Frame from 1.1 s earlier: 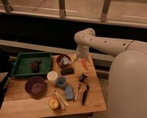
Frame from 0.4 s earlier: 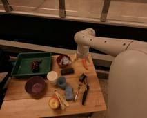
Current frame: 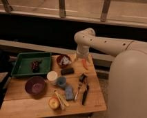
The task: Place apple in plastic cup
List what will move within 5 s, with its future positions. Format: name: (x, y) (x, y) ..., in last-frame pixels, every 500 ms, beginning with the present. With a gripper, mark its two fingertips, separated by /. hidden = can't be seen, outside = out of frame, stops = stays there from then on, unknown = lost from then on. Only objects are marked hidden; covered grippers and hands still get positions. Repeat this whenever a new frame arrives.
robot's right gripper: (75, 63)/(90, 63) (75, 63)/(90, 63) (75, 63)/(90, 63) (74, 63)/(89, 62) (62, 63)/(77, 59) (53, 72)/(68, 64) (55, 77)/(68, 68) (54, 79)/(67, 70) (53, 88)/(66, 79) (50, 98)/(64, 88) (48, 102)/(64, 92)

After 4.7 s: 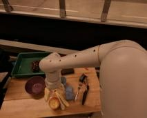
red-yellow apple: (54, 103) (54, 103) (54, 103) (57, 101) (63, 92) (69, 82) (68, 76) (63, 76) (62, 76) (61, 77) (60, 78)
robot's right gripper: (49, 100)/(64, 90) (49, 103)/(64, 94) (49, 105)/(63, 97) (55, 103)/(60, 99) (60, 96)/(61, 95) (69, 83)/(70, 82) (69, 75)/(70, 75) (65, 75)/(66, 75) (59, 77)/(65, 75) (56, 78)/(68, 75) (56, 78)/(68, 75)

